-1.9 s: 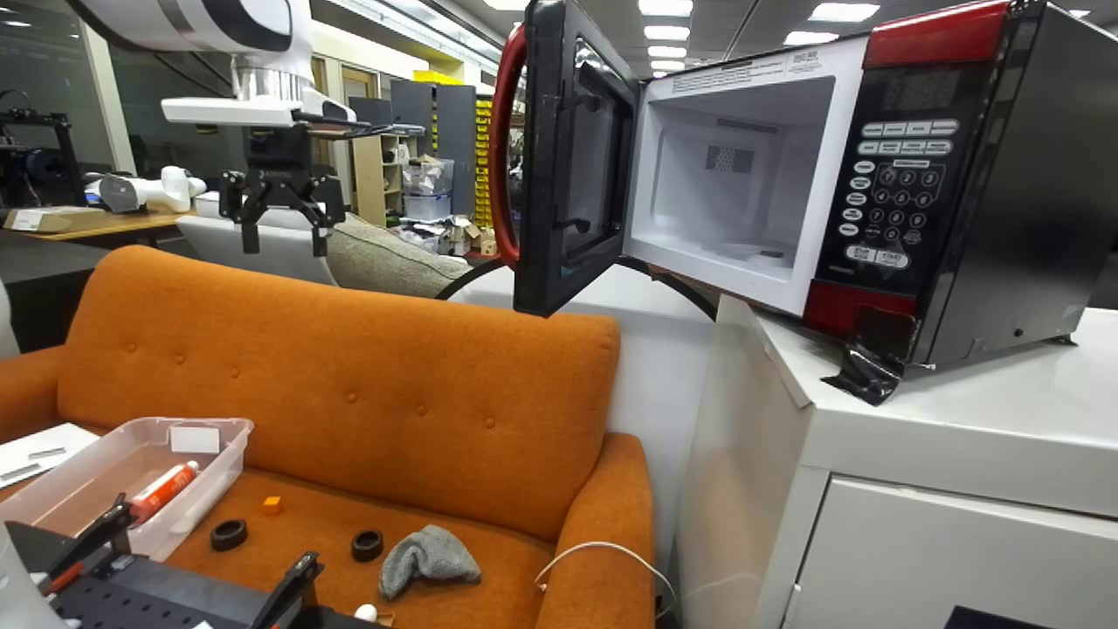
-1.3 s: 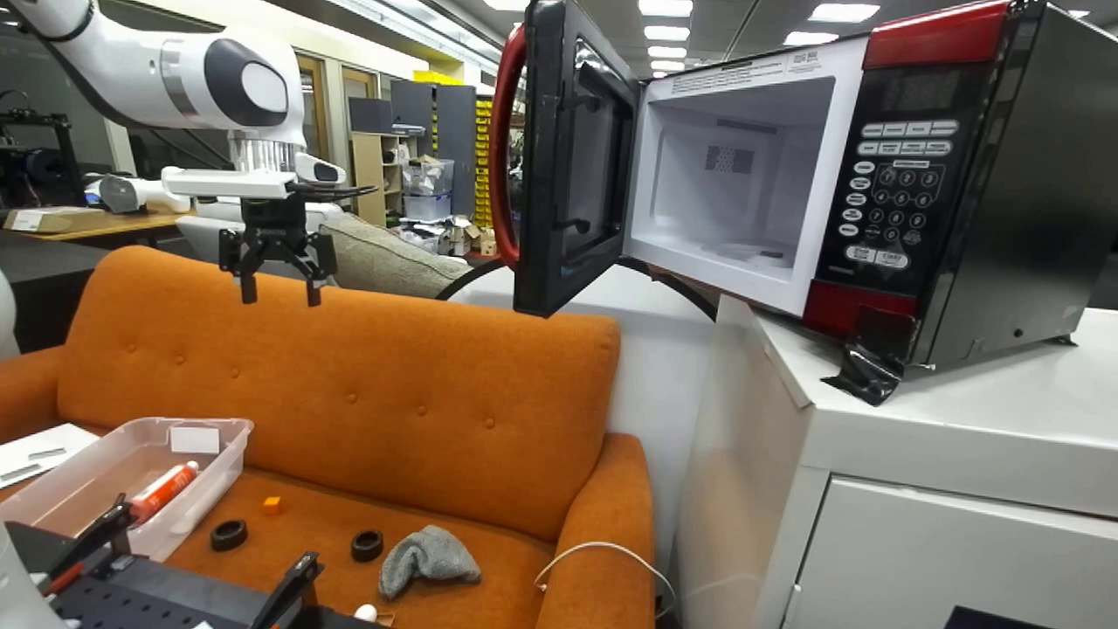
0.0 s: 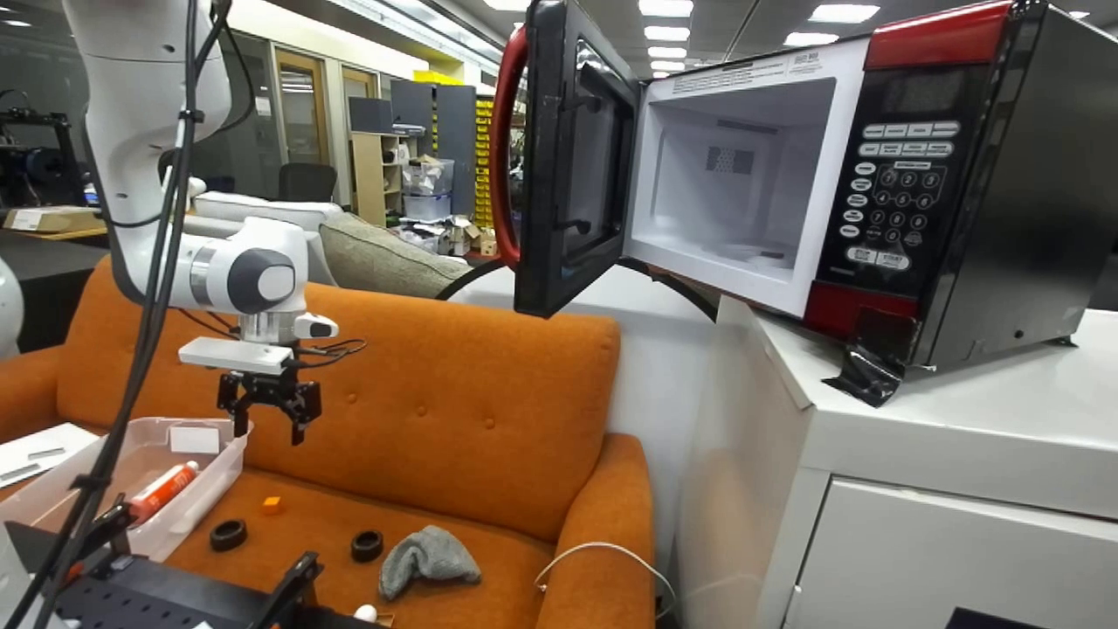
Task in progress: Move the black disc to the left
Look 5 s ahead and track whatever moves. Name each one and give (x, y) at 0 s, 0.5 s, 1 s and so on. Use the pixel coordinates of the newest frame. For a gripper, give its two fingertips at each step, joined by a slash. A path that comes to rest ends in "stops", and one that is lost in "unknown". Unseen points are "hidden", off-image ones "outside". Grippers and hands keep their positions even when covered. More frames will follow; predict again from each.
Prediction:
gripper: (298, 440)/(245, 434) (299, 435)/(247, 429) (306, 420)/(256, 413) (319, 454)/(272, 447) (344, 495)/(301, 489) (346, 494)/(302, 488) (349, 503)/(306, 499) (362, 532)/(319, 529) (364, 541)/(323, 538) (365, 546)/(328, 543) (361, 548)/(345, 546)

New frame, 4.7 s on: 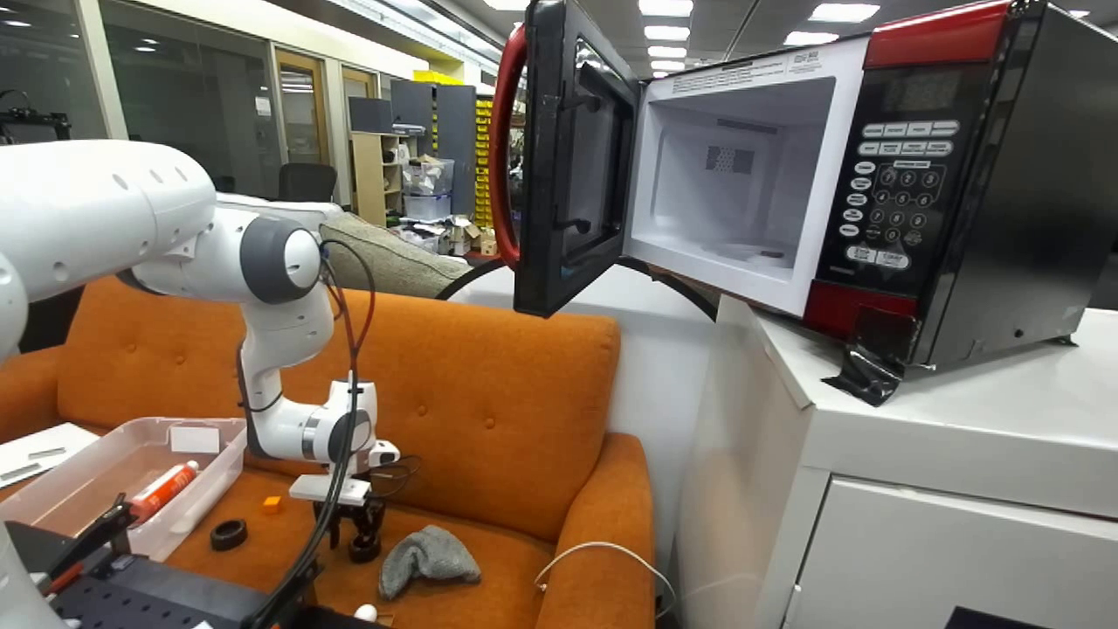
black ring-shaped disc: (365, 547) (363, 546) (363, 533) (345, 498) (311, 474) (266, 512) (221, 560) (213, 575) stops
gripper: (363, 547)/(336, 545) (360, 547)/(350, 545) (358, 530)/(351, 529) (340, 495)/(334, 494) (305, 471)/(298, 471) (260, 510)/(251, 511) (208, 564)/(198, 566) (186, 597)/(176, 599) (195, 595)/(171, 600) (217, 568)/(162, 579) (235, 524)/(175, 536)

